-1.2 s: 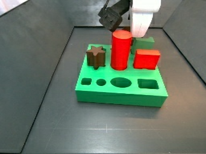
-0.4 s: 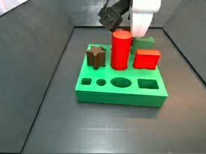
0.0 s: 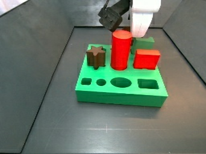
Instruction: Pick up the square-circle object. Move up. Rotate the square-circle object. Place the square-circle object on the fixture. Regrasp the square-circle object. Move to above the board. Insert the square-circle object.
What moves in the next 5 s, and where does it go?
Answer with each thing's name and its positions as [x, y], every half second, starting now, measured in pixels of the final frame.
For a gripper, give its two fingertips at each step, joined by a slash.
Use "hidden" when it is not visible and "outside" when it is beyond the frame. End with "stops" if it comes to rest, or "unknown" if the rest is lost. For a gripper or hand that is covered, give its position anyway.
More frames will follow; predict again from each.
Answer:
brown square-circle object: [128, 38] [129, 28] [131, 15] [132, 6] [131, 2] [122, 3] [107, 6] [95, 8] [97, 10] [98, 10] [98, 16]
gripper: [132, 39]/[131, 22] [131, 30]/[131, 21] [133, 15]/[132, 8] outside outside outside outside outside outside outside outside

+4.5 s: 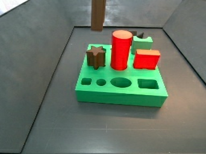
brown square-circle object: [98, 10] [98, 16] [98, 21] [98, 26] [92, 34] [82, 43] [83, 49] [89, 52] [91, 55] [89, 59] [88, 65]
gripper: outside outside [108, 6]/[95, 2] [104, 19]/[97, 14] [99, 26]/[98, 20] [79, 41]/[82, 33] [79, 42]/[82, 34] [91, 49]/[93, 41] [91, 49]/[93, 41] [88, 54]/[90, 45] [87, 64]/[89, 55]

